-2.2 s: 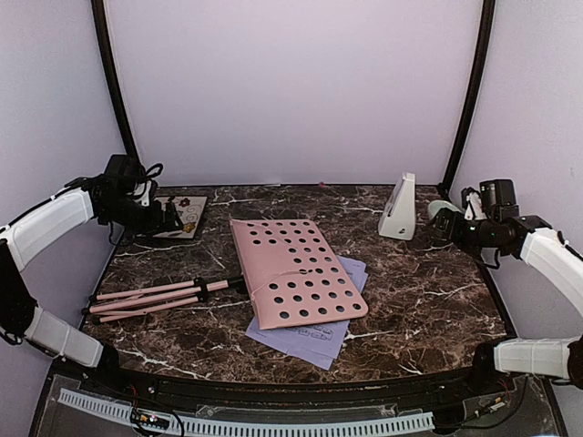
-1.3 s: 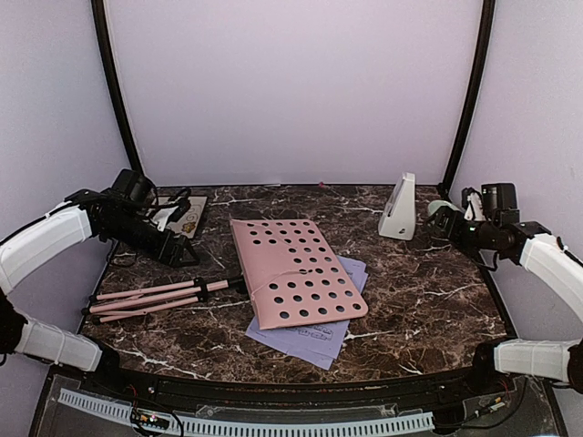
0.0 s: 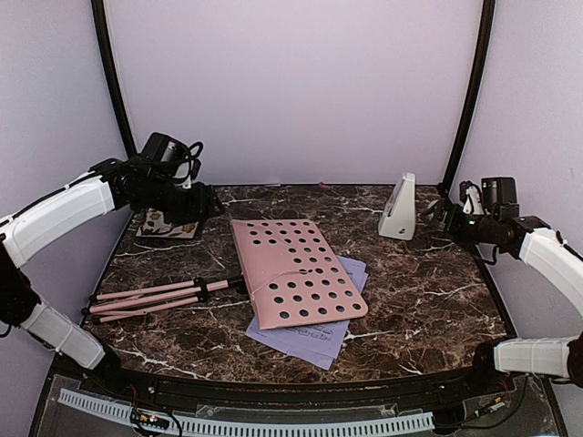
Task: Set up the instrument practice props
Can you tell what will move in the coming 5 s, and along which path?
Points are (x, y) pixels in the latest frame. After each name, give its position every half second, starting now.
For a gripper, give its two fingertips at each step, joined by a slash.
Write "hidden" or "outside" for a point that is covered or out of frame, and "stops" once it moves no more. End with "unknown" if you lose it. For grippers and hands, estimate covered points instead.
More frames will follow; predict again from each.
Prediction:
pink music stand: (266, 276) (266, 276) (266, 276) (266, 272) (267, 256) (286, 195) (305, 134) (313, 106) (316, 104) stops
robot's left gripper: (201, 218)/(224, 212) (220, 238)/(245, 235) (221, 250)/(239, 248) (229, 253)/(234, 252) (230, 228)/(230, 228) (221, 155)/(222, 154) (243, 110)/(243, 110) (251, 103)/(252, 102) (260, 107)/(260, 106) (253, 104)/(253, 104) (258, 105)/(258, 104)
robot's right gripper: (422, 216)/(446, 233) (423, 216)/(448, 233) (426, 219)/(451, 236) (428, 218)/(452, 236) (428, 217)/(453, 235) (441, 195)/(464, 211) (429, 182)/(447, 191) (355, 151)/(369, 153) (287, 157)/(303, 156) (264, 149)/(281, 147) (277, 133)/(288, 134)

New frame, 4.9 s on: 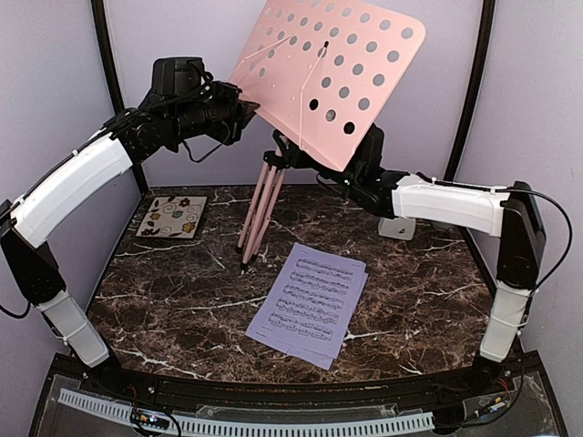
pink music stand: (314, 102) (317, 99) (325, 95) (319, 87) (319, 79) (324, 70) (326, 68) (325, 70) (323, 71) (303, 80) (293, 89)
lavender sheet music page: (309, 300) (309, 300) (309, 301) (312, 303) (317, 309) stops
robot's left gripper: (257, 105)/(257, 104) (253, 101)/(254, 84) (167, 105)/(163, 60) (206, 169)/(228, 162) (252, 203)/(268, 211) (272, 179)/(285, 185) (287, 169)/(291, 172) (280, 171)/(283, 175) (272, 162)/(278, 171) (249, 180)/(264, 197) (255, 191)/(266, 206)
robot's right gripper: (277, 134)/(288, 134) (282, 131)/(289, 131) (295, 128)/(302, 129) (297, 122)/(303, 123) (298, 114)/(305, 114) (300, 101)/(307, 102) (301, 99)/(307, 100) (305, 93)/(311, 94) (305, 82)/(311, 82) (284, 104)/(289, 103) (273, 114)/(275, 111)

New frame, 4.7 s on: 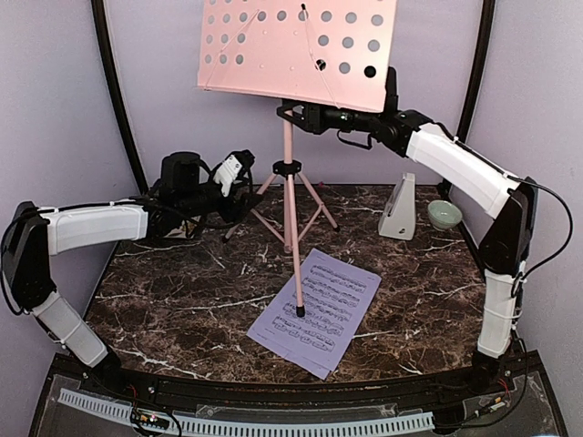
pink music stand: (293, 85) (293, 91) (293, 98) (293, 104) (292, 104) (295, 105) (297, 100) (306, 95) (305, 90) (306, 89) (309, 87)
lavender sheet music page: (317, 309) (317, 310) (318, 312) (318, 313) (318, 313) (318, 313) (318, 313) (319, 313) (322, 307) (329, 299) (330, 297)
robot's left gripper: (248, 182)/(262, 198) (260, 198)/(268, 210) (271, 211)/(274, 215) (269, 212)/(272, 216) (270, 212)/(273, 216) (273, 213)/(276, 217) (277, 212)/(280, 216) (289, 203)/(292, 207) (290, 193)/(294, 196) (291, 187)/(295, 190) (293, 177)/(297, 180)
robot's right gripper: (279, 109)/(284, 107) (272, 123)/(274, 120) (290, 129)/(295, 121) (333, 165)/(348, 156) (331, 223)/(347, 215) (311, 247)/(328, 238) (316, 232)/(319, 230) (332, 217)/(335, 215) (330, 202)/(332, 199) (330, 196)/(332, 193) (330, 185)/(332, 183)

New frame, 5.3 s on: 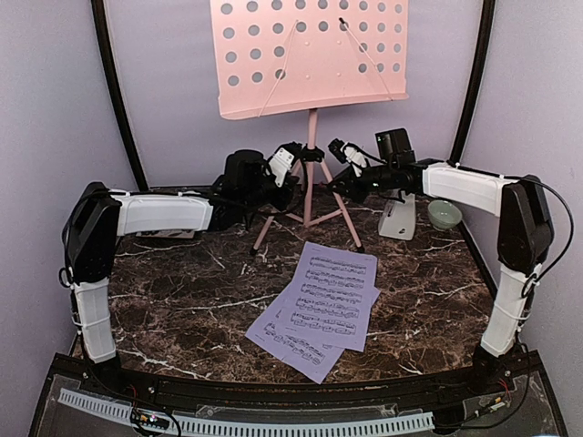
lavender sheet music page: (330, 296) (325, 302) (309, 320) (300, 330) (300, 330) (300, 330) (300, 330) (300, 330) (299, 330) (297, 329) (287, 328)
lavender sheet music page: (313, 319) (313, 319) (312, 321) (312, 322) (312, 322) (312, 322) (312, 322) (312, 322) (311, 322) (309, 322) (300, 321)
robot's left gripper: (294, 177)/(298, 180) (292, 182)/(296, 185) (290, 192)/(294, 196) (289, 196)/(293, 200) (293, 193)/(296, 197) (288, 193)/(302, 209) (257, 201)/(274, 212) (249, 281)/(262, 282) (253, 300)/(264, 298) (260, 297)/(270, 295) (268, 298)/(274, 296)
robot's right gripper: (331, 186)/(332, 183) (330, 189)/(331, 187) (328, 202)/(329, 201) (328, 208)/(330, 207) (333, 206)/(335, 204) (336, 202)/(346, 194) (354, 185)/(376, 175) (363, 269)/(380, 263) (353, 307)/(359, 304) (348, 316)/(350, 315) (334, 312)/(336, 311)

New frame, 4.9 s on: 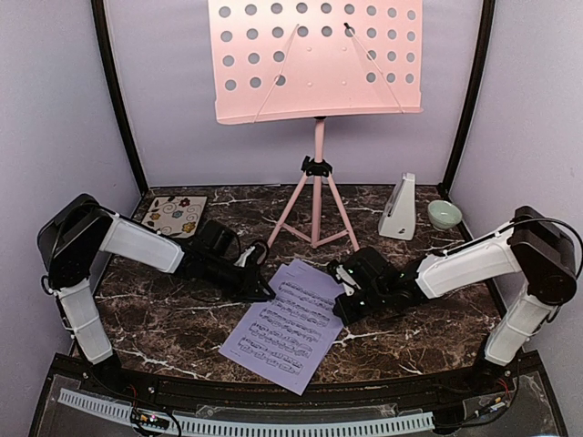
lavender sheet music page: (287, 328) (287, 328) (289, 326) (291, 324) (290, 315) (283, 295) (283, 293) (291, 267) (295, 249) (299, 235) (304, 223)
robot's left gripper: (267, 299)/(274, 297) (251, 283)/(262, 281) (267, 292)/(273, 290) (277, 287)/(280, 286) (278, 272)/(279, 272) (273, 257)/(273, 257) (269, 258)/(269, 258) (266, 238)/(266, 238) (265, 229)/(265, 229) (263, 214)/(263, 214) (260, 197)/(260, 197)
robot's right gripper: (335, 312)/(336, 311) (336, 312)/(338, 311) (336, 312)/(338, 311) (336, 312)/(338, 311) (341, 307)/(347, 303) (349, 290)/(362, 284) (353, 295)/(369, 286) (348, 286)/(368, 275) (339, 272)/(356, 262) (342, 259)/(354, 249) (339, 225)/(343, 221)

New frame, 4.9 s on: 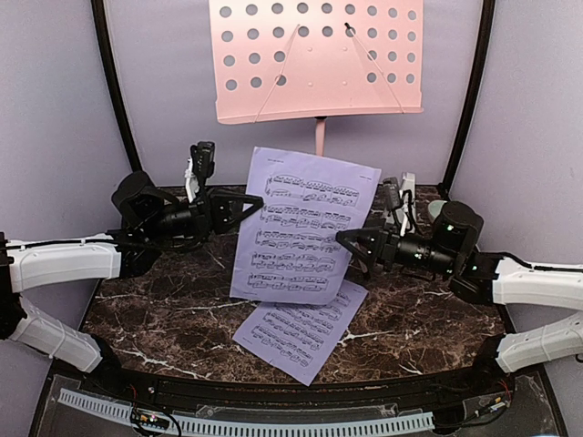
pink music stand: (316, 93) (316, 93) (316, 93) (316, 93) (315, 95) (305, 99) stops
lavender sheet music page: (302, 225) (317, 215) (347, 202) (375, 198) (380, 194) (374, 190) (370, 163) (363, 114) (348, 73) (348, 40) (356, 37)
robot's left gripper: (261, 201)/(261, 201) (265, 178)/(266, 183) (255, 210)/(270, 217) (287, 203)/(298, 213) (299, 211)/(301, 214) (285, 216)/(286, 220) (251, 196)/(262, 209) (165, 147)/(182, 149) (186, 77)/(205, 85) (240, 60)/(260, 67) (254, 63)/(268, 66)
robot's right gripper: (338, 236)/(344, 229) (348, 202)/(349, 202) (377, 185)/(377, 184) (402, 185)/(403, 185) (409, 175)/(409, 175) (404, 175)/(404, 175) (407, 142)/(407, 142) (399, 98)/(399, 98) (382, 51)/(382, 51) (388, 19)/(388, 18) (396, 14)/(396, 14)

